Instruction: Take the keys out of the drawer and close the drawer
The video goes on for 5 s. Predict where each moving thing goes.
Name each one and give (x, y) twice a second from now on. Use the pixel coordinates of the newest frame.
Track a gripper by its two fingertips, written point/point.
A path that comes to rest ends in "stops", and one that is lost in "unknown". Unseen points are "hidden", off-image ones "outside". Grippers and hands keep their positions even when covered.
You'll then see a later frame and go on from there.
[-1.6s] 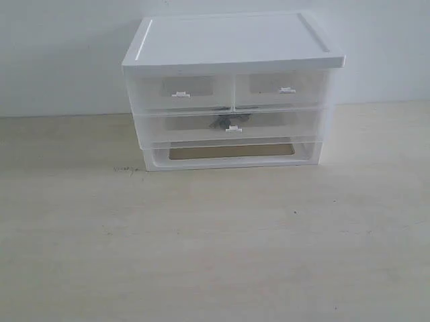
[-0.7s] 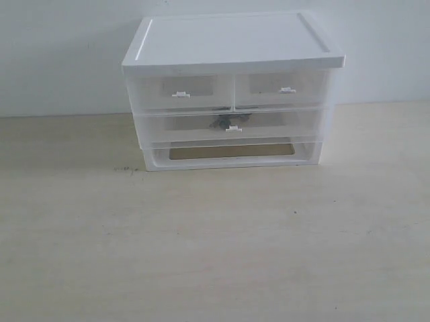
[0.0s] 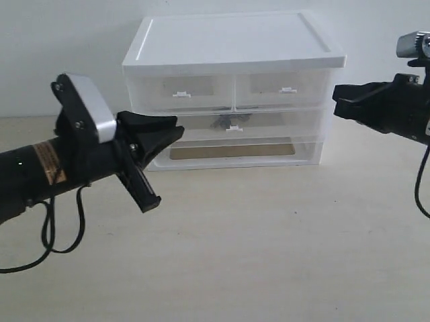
robot's left gripper: (174, 119)/(180, 129) (185, 120)/(196, 147) (194, 130)/(201, 156) (208, 121)/(213, 147) (232, 122)/(232, 145) (233, 118)/(232, 134) (231, 128)/(231, 133) (238, 132)/(238, 135) (245, 142)/(244, 149) (242, 128)/(241, 140) (241, 129)/(240, 140)
robot's right gripper: (335, 91)/(335, 91) (308, 88)/(308, 88) (304, 86)/(304, 86) (305, 85)/(305, 85) (306, 87)/(306, 87) stops

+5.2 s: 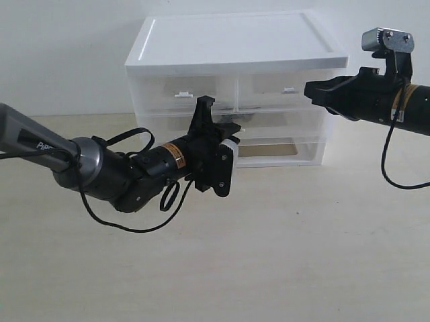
bunch of keys with blue fob: (232, 119) (232, 119) (231, 119) (230, 119) (230, 119) (230, 119) (229, 119) (226, 122) (230, 131) (230, 138) (230, 138)
wide translucent plastic drawer: (234, 123) (234, 123) (233, 123) (232, 123) (232, 123) (232, 123) (230, 124) (227, 127) (231, 134) (232, 140) (232, 140)
robot's left gripper: (234, 126)/(234, 137) (237, 121)/(237, 132) (237, 124)/(237, 127) (217, 130)/(217, 132) (227, 114)/(227, 142) (242, 124)/(242, 130) (241, 129)/(241, 132) (237, 135)/(236, 138) (247, 153)/(246, 155) (268, 188)/(268, 191) (259, 133)/(261, 138)

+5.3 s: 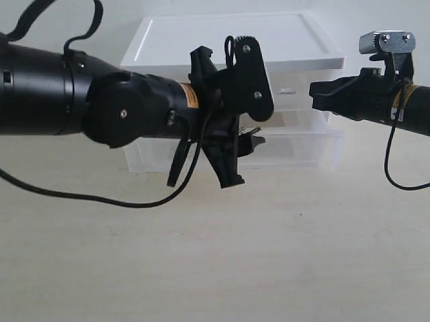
bunch of keys with blue fob: (230, 138) (230, 138) (230, 139) (230, 143) (229, 156) (228, 164) (228, 164) (228, 164) (228, 164) (226, 165) (223, 165)
wide translucent plastic drawer: (232, 140) (232, 140) (233, 141) (233, 145) (234, 155) (233, 162) stops
robot's left gripper: (247, 101)/(258, 138) (228, 128)/(235, 163) (227, 138)/(229, 150) (226, 150)/(227, 156) (230, 165)/(230, 170) (225, 168)/(225, 174) (243, 103)/(260, 141) (233, 131)/(259, 151) (228, 138)/(252, 158) (224, 144)/(250, 161) (239, 152)/(243, 155)

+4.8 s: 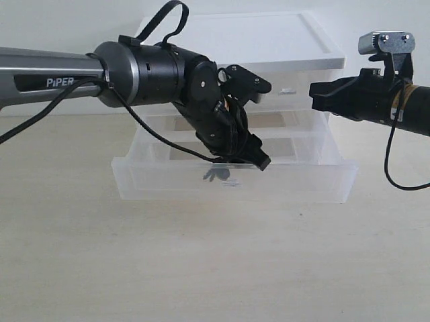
bunch of keys with blue fob: (225, 165) (220, 166) (218, 166) (218, 165) (218, 164) (217, 162) (219, 129) (254, 134) (275, 227) (239, 233) (243, 235)
robot's left gripper: (229, 149)/(252, 166) (238, 146)/(240, 148) (226, 120)/(234, 126) (217, 145)/(246, 164) (220, 156)/(233, 165) (225, 140)/(229, 143) (227, 103)/(231, 106) (270, 107)/(275, 112) (296, 198)/(300, 204) (258, 213)/(262, 218) (256, 204)/(262, 213)

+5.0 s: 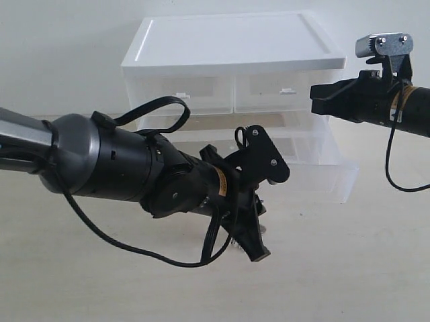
wide translucent plastic drawer: (233, 162) (233, 161) (233, 152) (232, 130) (232, 125) stops
robot's left gripper: (256, 204)/(262, 213) (254, 198)/(264, 214) (249, 174)/(251, 176) (244, 149)/(245, 150) (243, 122)/(245, 124) (234, 123)/(236, 125) (221, 108)/(223, 110) (119, 45)/(122, 46) outside stops
robot's right gripper: (314, 91)/(314, 91) (314, 91)/(314, 91) (314, 91)/(314, 91) (314, 91)/(314, 91) (314, 91)/(314, 91) (314, 91)/(314, 91) (311, 78)/(311, 78) (351, 40)/(351, 40) outside outside outside

